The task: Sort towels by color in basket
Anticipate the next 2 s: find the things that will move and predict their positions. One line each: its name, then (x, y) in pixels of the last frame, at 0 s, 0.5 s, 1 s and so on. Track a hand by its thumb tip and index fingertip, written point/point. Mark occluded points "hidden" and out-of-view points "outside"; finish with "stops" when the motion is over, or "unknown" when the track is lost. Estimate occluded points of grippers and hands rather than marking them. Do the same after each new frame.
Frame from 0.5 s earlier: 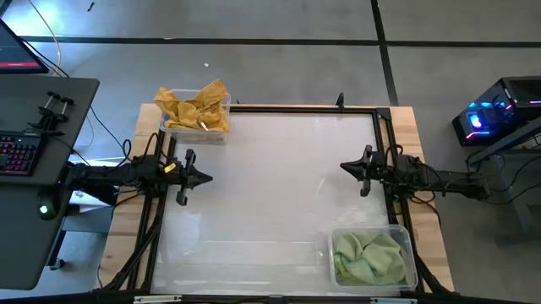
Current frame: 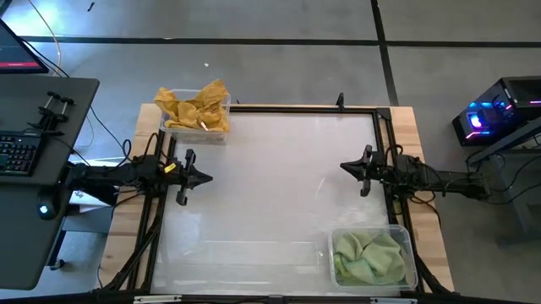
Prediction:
human hand: outside (26, 206)/(41, 205) (35, 194)/(48, 194) (40, 188)/(52, 188) (41, 189)/(52, 188)

